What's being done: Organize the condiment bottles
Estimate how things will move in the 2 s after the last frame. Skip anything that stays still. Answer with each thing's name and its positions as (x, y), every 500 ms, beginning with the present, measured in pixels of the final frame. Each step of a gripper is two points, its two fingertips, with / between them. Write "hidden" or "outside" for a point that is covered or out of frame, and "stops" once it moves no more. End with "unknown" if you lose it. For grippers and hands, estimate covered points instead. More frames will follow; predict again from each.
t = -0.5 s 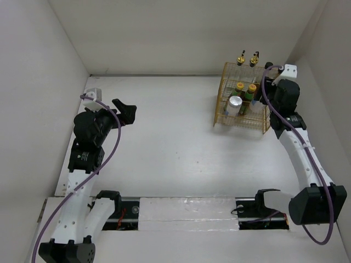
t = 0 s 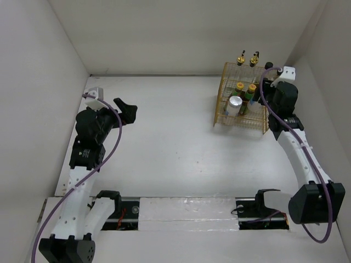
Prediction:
white jar with silver lid: (256, 102) (253, 111) (253, 112) stops
robot's right gripper: (257, 89)/(271, 91) (253, 98)/(267, 100) (258, 96)/(271, 99) (252, 104)/(266, 107) (255, 87)/(276, 90)

